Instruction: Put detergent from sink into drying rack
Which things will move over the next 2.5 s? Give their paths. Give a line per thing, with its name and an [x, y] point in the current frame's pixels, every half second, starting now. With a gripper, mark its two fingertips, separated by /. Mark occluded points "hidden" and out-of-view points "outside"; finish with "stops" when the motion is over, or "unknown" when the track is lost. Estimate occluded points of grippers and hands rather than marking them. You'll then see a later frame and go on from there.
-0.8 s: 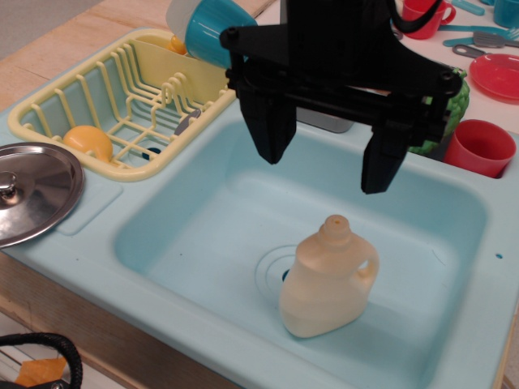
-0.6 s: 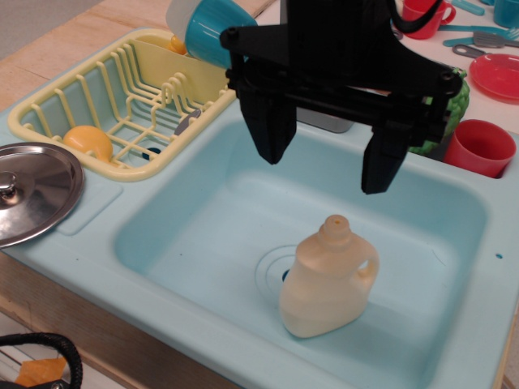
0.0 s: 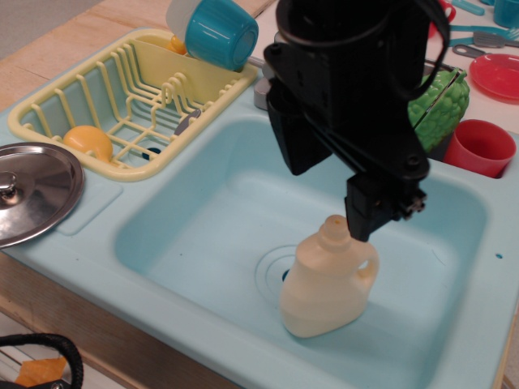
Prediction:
cream detergent bottle: [328, 282] [328, 283] [330, 288] [307, 239] [208, 85] [139, 49]
black robot gripper: [300, 173]/[362, 239] [313, 219]/[358, 279] [307, 262]/[339, 302] [279, 228]/[307, 259] [176, 79]/[207, 109] [107, 41]/[136, 66]

